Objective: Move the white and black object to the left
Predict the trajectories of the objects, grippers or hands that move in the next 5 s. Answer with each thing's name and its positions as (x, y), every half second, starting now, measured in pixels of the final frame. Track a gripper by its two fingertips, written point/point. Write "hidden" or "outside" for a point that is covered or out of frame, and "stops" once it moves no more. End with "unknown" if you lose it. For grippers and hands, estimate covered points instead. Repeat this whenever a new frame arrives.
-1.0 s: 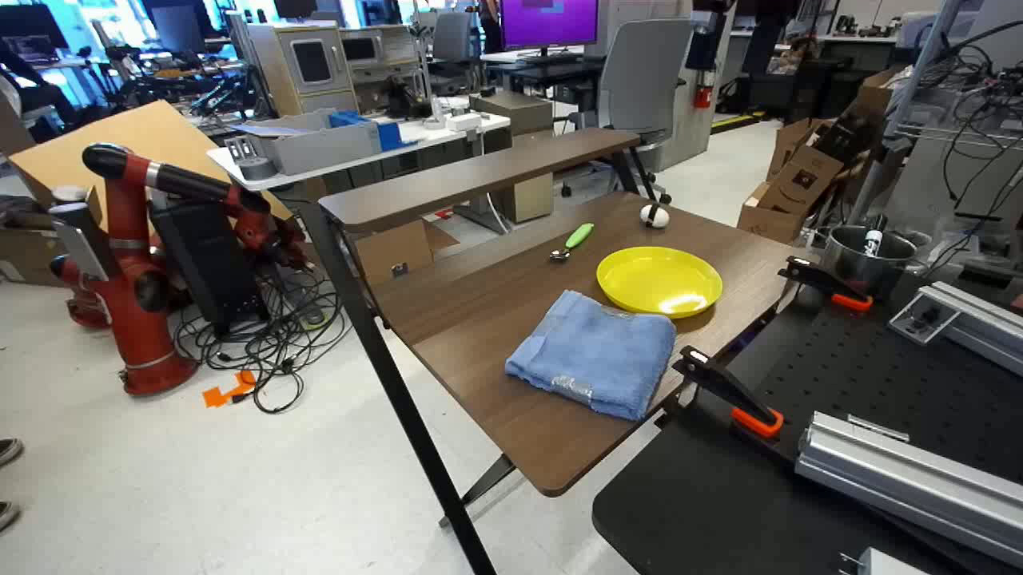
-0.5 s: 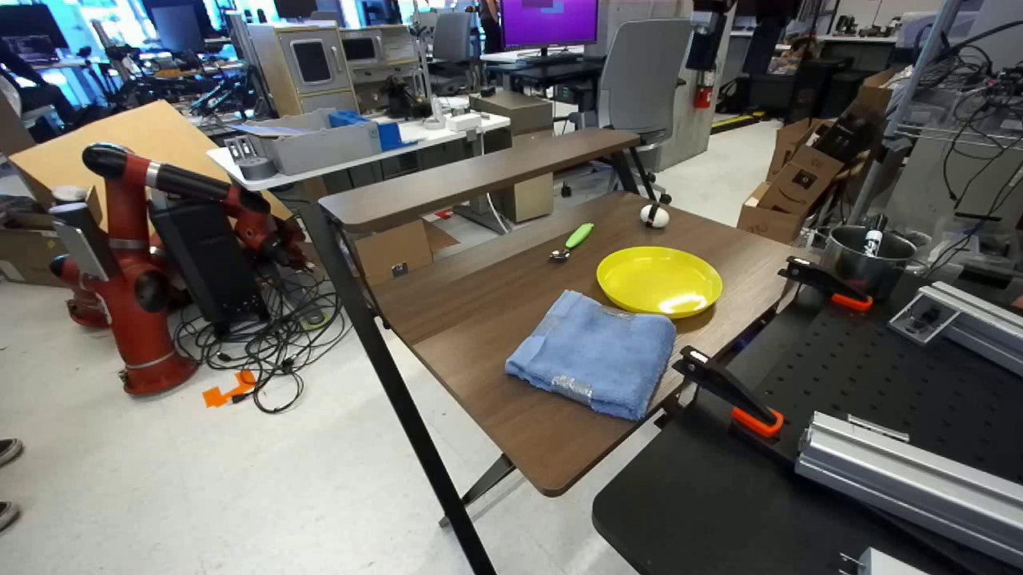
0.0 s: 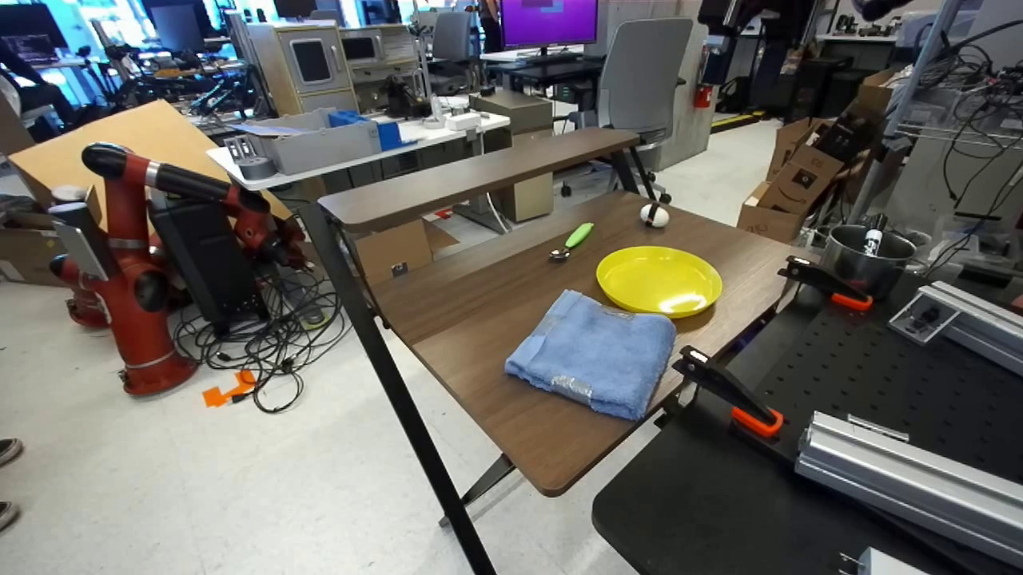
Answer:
white and black plush toy: (654, 216) (654, 216) (654, 216) (654, 216) (654, 216) (654, 213) (654, 208) (652, 188) (635, 144) (576, 169) (537, 192)
gripper: (763, 88)/(717, 85) (753, 96)/(708, 93) (726, 125)/(682, 124) (683, 181)/(641, 181) (673, 200)/(631, 199) (664, 218)/(633, 217) (656, 217)/(645, 217) (655, 190)/(646, 190) (636, 147)/(627, 146) (579, 170)/(568, 170) (543, 191)/(531, 193)

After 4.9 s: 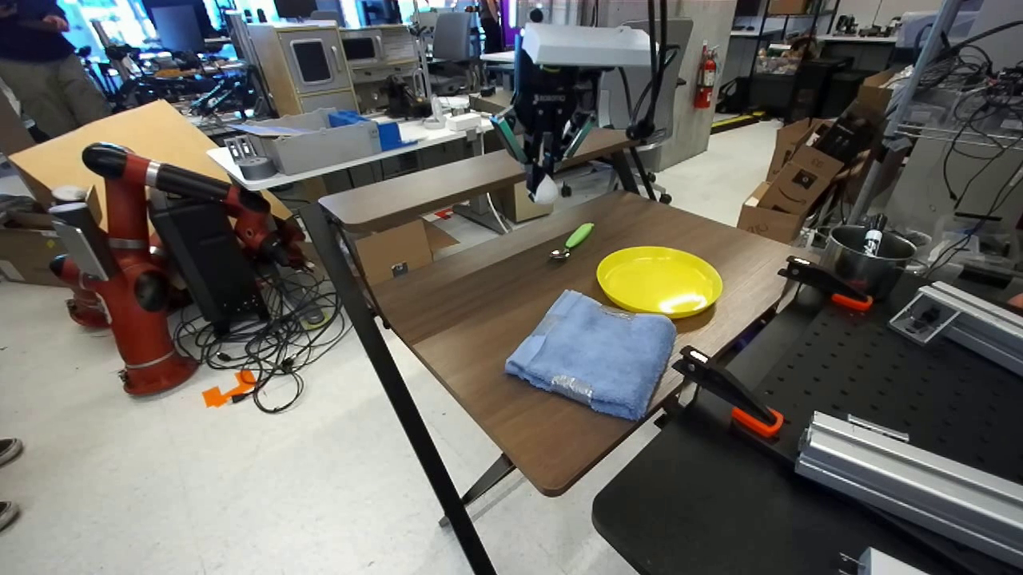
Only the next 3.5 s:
white and black plush toy: (542, 188) (507, 218) (484, 254) (476, 271) stops
gripper: (546, 188)/(535, 190) (510, 215)/(499, 218) (487, 251)/(477, 254) (479, 269)/(469, 272) (490, 261)/(454, 274) (494, 250)/(444, 269) (485, 218)/(431, 234) (498, 213)/(443, 230)

